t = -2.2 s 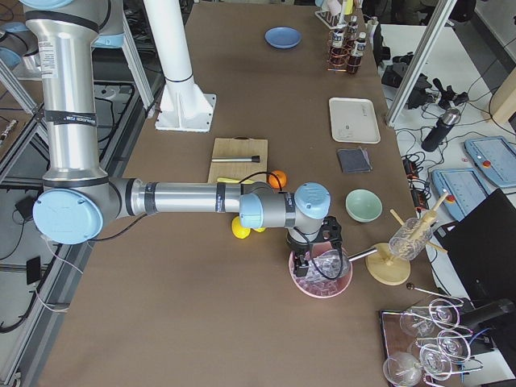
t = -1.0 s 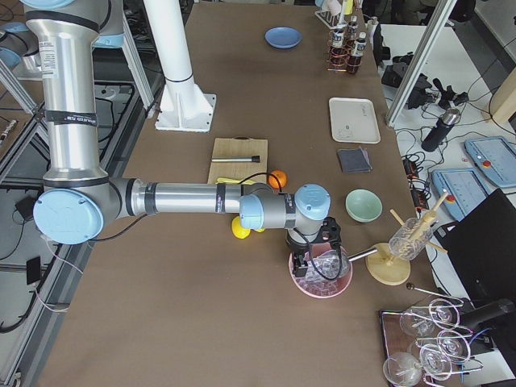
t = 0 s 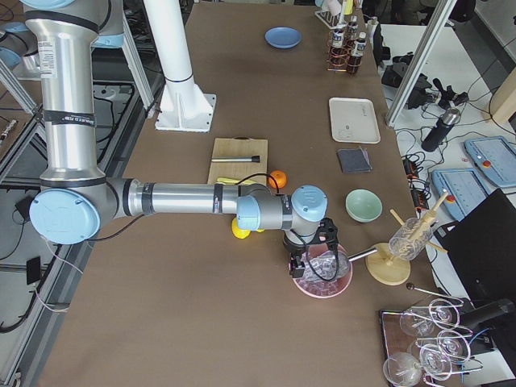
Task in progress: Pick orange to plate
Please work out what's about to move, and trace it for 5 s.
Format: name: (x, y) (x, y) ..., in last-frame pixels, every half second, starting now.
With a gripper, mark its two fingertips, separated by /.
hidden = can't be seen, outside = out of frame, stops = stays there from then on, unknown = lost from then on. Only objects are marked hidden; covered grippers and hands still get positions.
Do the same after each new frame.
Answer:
left gripper: outside outside outside outside outside outside (282, 20)/(282, 17) (283, 23)/(283, 19) (283, 27)/(283, 24) stops
right gripper: (297, 278)/(297, 266) (296, 277)/(296, 265) (296, 277)/(296, 265) (296, 276)/(296, 264) (293, 278)/(293, 266) (291, 278)/(290, 266) (289, 278)/(288, 266) (288, 277)/(287, 265) (287, 274)/(286, 263) stops

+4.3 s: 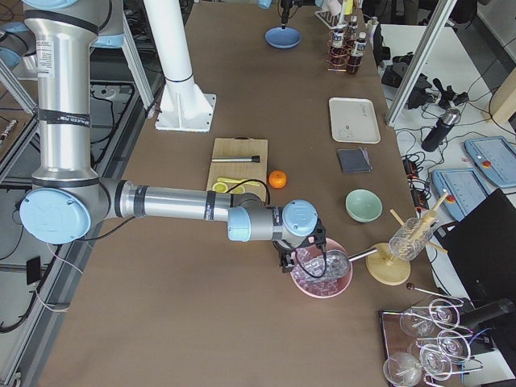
blue plate: (283, 37) (283, 37) (282, 37) (287, 38) (282, 58) (276, 79) (270, 100) (267, 106) (265, 109) (263, 112) (262, 113)
left gripper: (284, 30)/(284, 27) (284, 30)/(284, 27) (284, 29)/(284, 27) (287, 28)/(287, 26) (281, 47)/(281, 44) (274, 67)/(274, 64) (266, 87)/(266, 84) (263, 93)/(263, 90) (261, 97)/(261, 94) stops
right gripper: (287, 273)/(286, 261) (286, 273)/(285, 262) (284, 273)/(284, 262) (285, 272)/(284, 261) (283, 253)/(283, 242) (282, 232)/(282, 222) (281, 212)/(281, 201) (281, 203)/(280, 192) (281, 197)/(280, 185) (281, 190)/(280, 178) (282, 181)/(280, 170)

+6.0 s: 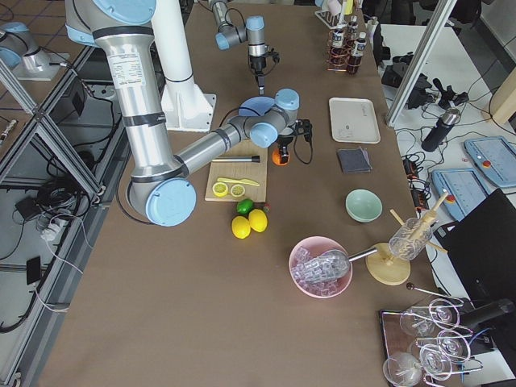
orange: (280, 156) (272, 128) (264, 111) (260, 111) stops
left gripper: (262, 95)/(262, 90) (270, 81)/(270, 77) (277, 71)/(277, 67) (278, 70)/(278, 65) (278, 69)/(278, 64) (281, 60)/(281, 55) (284, 52)/(284, 47) (285, 39)/(285, 35) (284, 17)/(284, 13) outside outside
right gripper: (284, 163)/(281, 152) (273, 133)/(273, 124) (262, 116)/(264, 107) (258, 117)/(260, 107) (256, 120)/(258, 109) (269, 141)/(271, 131) (283, 162)/(283, 152) (292, 194)/(292, 184) (293, 254)/(292, 243) (292, 282)/(290, 270) (289, 289)/(287, 277)

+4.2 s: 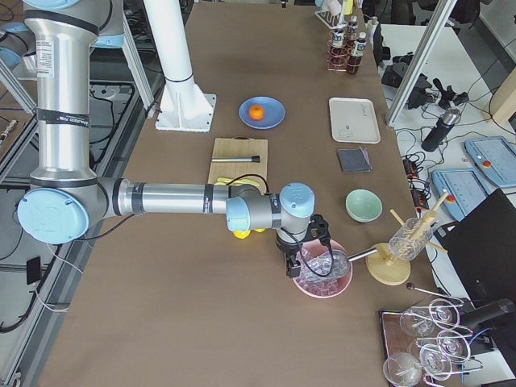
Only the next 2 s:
right gripper: (293, 277)/(292, 265) (291, 285)/(289, 272) (288, 289)/(287, 277) stops

